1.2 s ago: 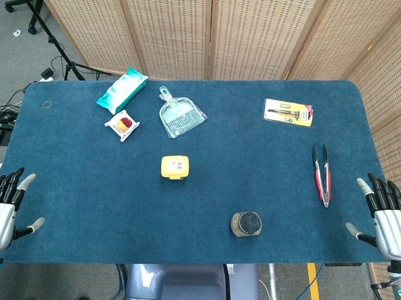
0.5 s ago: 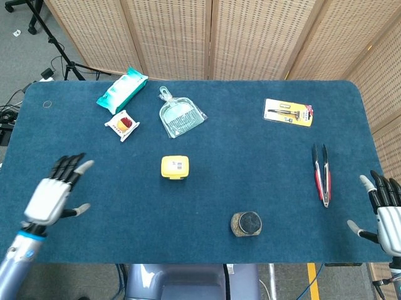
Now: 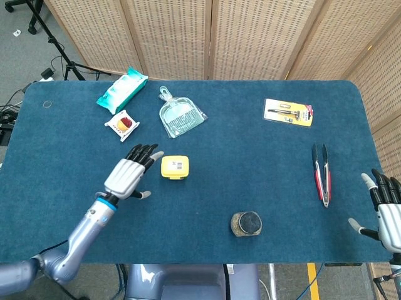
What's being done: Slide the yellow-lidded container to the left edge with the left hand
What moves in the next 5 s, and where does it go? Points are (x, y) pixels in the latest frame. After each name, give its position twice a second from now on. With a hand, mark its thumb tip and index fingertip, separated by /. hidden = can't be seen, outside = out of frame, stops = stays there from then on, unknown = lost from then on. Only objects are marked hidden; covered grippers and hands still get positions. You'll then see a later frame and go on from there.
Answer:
green container with yellow lid: (175, 167) (175, 168) (174, 168) (153, 167) (106, 178) (72, 195) (66, 201) (64, 201) (64, 201) (64, 202) (67, 204)
left robot hand: (150, 193)/(163, 152) (166, 185)/(177, 148) (176, 181)/(184, 149) (154, 181)/(161, 157) (107, 192)/(115, 169) (72, 209)/(81, 183) (64, 217)/(73, 183) (53, 221)/(54, 179) (58, 220)/(55, 184) (66, 216)/(65, 188) (66, 217)/(71, 190)
right robot hand: (350, 219)/(363, 174) (352, 218)/(367, 173) (354, 218)/(370, 173) (353, 221)/(368, 176) (343, 225)/(353, 181) (338, 228)/(345, 184) (339, 227)/(348, 183) stops

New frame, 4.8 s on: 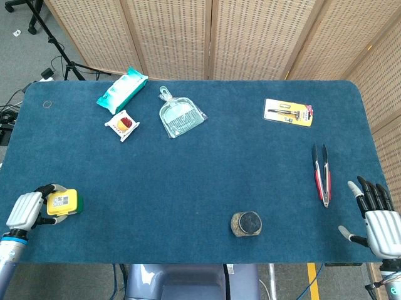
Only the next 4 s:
green container with yellow lid: (65, 202) (68, 206) (65, 209) (66, 198) (65, 197) (65, 197) (66, 195) (62, 197) (54, 209)
left robot hand: (66, 216)/(66, 190) (65, 217)/(75, 192) (62, 209)/(71, 188) (56, 187)/(67, 159) (49, 205)/(60, 170) (55, 210)/(64, 174) (57, 207)/(66, 180) (52, 209)/(63, 182) (44, 218)/(59, 193)

